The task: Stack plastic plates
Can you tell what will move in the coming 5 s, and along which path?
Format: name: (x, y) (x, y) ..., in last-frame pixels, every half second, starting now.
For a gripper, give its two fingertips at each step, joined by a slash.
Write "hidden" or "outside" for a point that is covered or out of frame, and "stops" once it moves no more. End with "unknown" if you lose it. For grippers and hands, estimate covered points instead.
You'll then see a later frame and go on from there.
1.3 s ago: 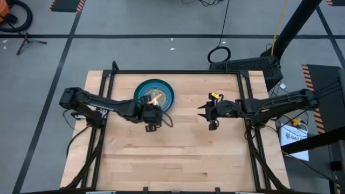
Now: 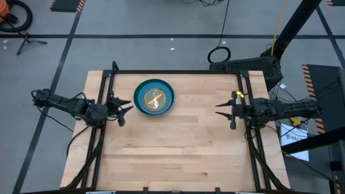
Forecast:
robot's left gripper: (132, 102)/(134, 106) (134, 103)/(136, 107) (127, 93)/(130, 97) (127, 93)/(130, 97) (132, 98)/(134, 102) (135, 104)/(136, 109) (137, 112)/(137, 117) stops
robot's right gripper: (215, 112)/(215, 106) (222, 110)/(223, 105) (223, 110)/(223, 105) (223, 110)/(223, 105) (222, 110)/(222, 105) (221, 110)/(222, 105) (220, 113)/(220, 108) stops

